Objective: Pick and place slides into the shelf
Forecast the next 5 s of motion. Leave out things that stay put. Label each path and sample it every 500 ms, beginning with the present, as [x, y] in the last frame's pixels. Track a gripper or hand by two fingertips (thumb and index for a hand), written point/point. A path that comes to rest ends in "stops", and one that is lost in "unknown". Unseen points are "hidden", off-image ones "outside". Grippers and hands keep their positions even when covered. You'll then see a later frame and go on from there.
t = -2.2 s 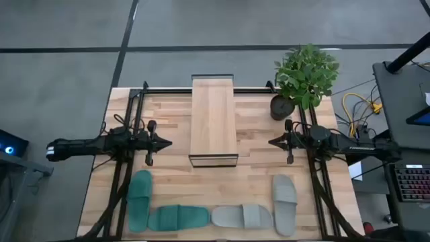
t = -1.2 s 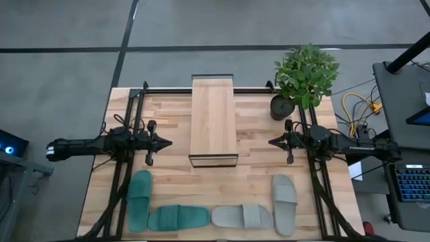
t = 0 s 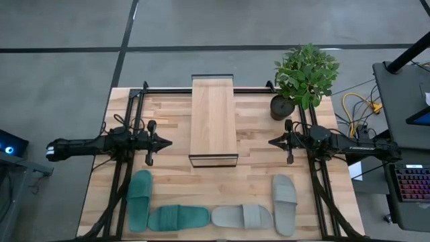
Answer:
robot's left gripper: [173, 145]/[173, 145] [173, 145]/[173, 145] [173, 145]/[173, 145] [173, 145]/[173, 145] [173, 145]/[173, 145] [173, 145]/[173, 145] [173, 145]/[173, 145] [173, 145]/[173, 145] [172, 142]/[172, 142] [167, 133]/[167, 134] [168, 132]/[168, 140]
robot's right gripper: [268, 142]/[268, 142] [268, 142]/[268, 142] [268, 142]/[268, 142] [268, 142]/[268, 142] [268, 142]/[268, 142] [268, 142]/[268, 142] [268, 142]/[268, 142] [268, 142]/[268, 142] [268, 139]/[268, 139] [274, 132]/[274, 131] [273, 141]/[272, 133]

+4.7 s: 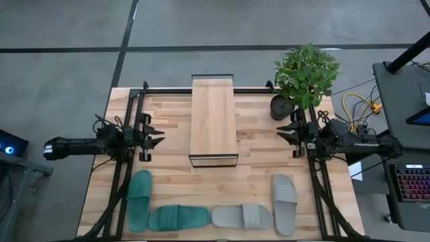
robot's right gripper: [275, 133]/[275, 129] [270, 147]/[268, 138] [269, 168]/[269, 161] [272, 201]/[273, 194] [279, 213]/[281, 209] [278, 217]/[278, 214] [281, 209]/[281, 207] [276, 205]/[277, 200] [281, 203]/[280, 195] [281, 197]/[281, 193] [280, 195]/[280, 195]

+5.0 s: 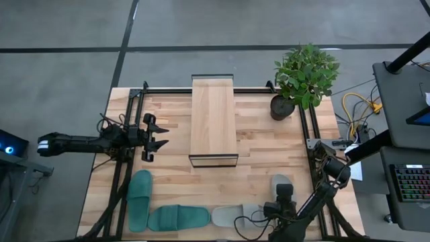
light gray slide sandal: [284, 205] [273, 199] [262, 194] [249, 193] [234, 195] [226, 198] [225, 200] [224, 195] [224, 189] stops
robot's left gripper: [173, 133]/[172, 141] [173, 133]/[172, 141] [173, 133]/[172, 141] [169, 149]/[166, 158] [169, 161]/[165, 169] [187, 159]/[183, 167] [206, 159]/[195, 173] [211, 168]/[197, 180] [216, 170]/[203, 182] [212, 175]/[208, 179] [210, 175]/[209, 176]
robot's right gripper: [280, 195]/[280, 195] [272, 188]/[272, 188] [263, 178]/[263, 177] [256, 174]/[257, 174] [233, 180]/[233, 179] [223, 183]/[223, 183] [223, 186]/[223, 186] [223, 183]/[223, 183] [223, 175]/[223, 175] stops

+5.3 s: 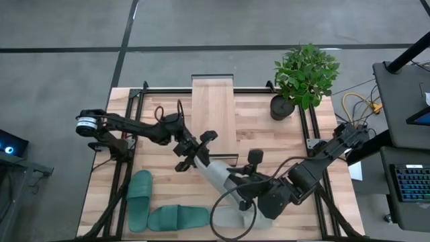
light gray slide sandal: [224, 184] [223, 161] [214, 120] [212, 107] [211, 94] [212, 82] stops
human hand: outside outside outside outside outside [148, 220]/[153, 226] [152, 212]/[156, 217] [155, 208]/[158, 213] [159, 204]/[162, 209] [157, 205]/[161, 210] [157, 208]/[162, 214]
robot's left gripper: [210, 169]/[209, 170] [207, 153]/[207, 154] [198, 125]/[198, 126] [200, 114]/[200, 115] [195, 98]/[195, 99] [199, 87]/[199, 88] [195, 86]/[195, 86] [197, 91]/[197, 92] [199, 90]/[199, 91] [199, 86]/[198, 90] [198, 85]/[197, 90]
robot's right gripper: [228, 174]/[228, 170] [242, 168]/[243, 165] [252, 166]/[253, 163] [253, 164]/[254, 162] [254, 159]/[255, 158] stops

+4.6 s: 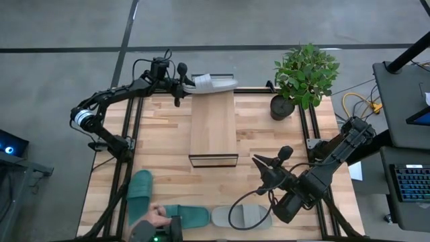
light gray slide sandal: [210, 84] [210, 83] [210, 83] [209, 83] [207, 84] [208, 89] [210, 93] stops
human hand: [157, 205]/[161, 210] [157, 209]/[162, 215] [156, 220]/[161, 224] [150, 225]/[155, 229] [148, 227]/[153, 231] [147, 230]/[153, 234] [146, 230]/[151, 235] [143, 225]/[149, 229] [142, 220]/[148, 223] [144, 216]/[150, 220] [147, 212]/[152, 217]
robot's left gripper: [199, 87]/[198, 91] [198, 85]/[197, 90] [197, 85]/[197, 90] [193, 87]/[193, 92] [192, 86]/[191, 91] [193, 94]/[192, 99] [190, 91]/[190, 96] [193, 88]/[192, 93] [194, 91]/[192, 95] [196, 88]/[195, 92] [198, 86]/[198, 86]

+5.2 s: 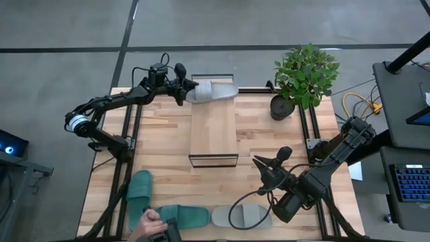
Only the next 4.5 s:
light gray slide sandal: [212, 91] [213, 89] [214, 87] [214, 87] [215, 87] [211, 86] [207, 86] [204, 86] stops
human hand: [147, 211]/[152, 216] [148, 208]/[154, 213] [150, 208]/[155, 212] [151, 207]/[155, 212] [152, 206]/[156, 211] [147, 204]/[152, 209] [141, 203]/[146, 208] [135, 202]/[140, 207] [132, 202]/[138, 207] [128, 204]/[133, 208]
robot's left gripper: [198, 84]/[198, 84] [199, 82]/[199, 82] [200, 81]/[199, 81] [200, 81]/[200, 81] [202, 80]/[202, 80] [197, 79]/[197, 79] [193, 78]/[193, 79] [189, 77]/[189, 77] [188, 78]/[188, 79] [186, 74]/[185, 79]

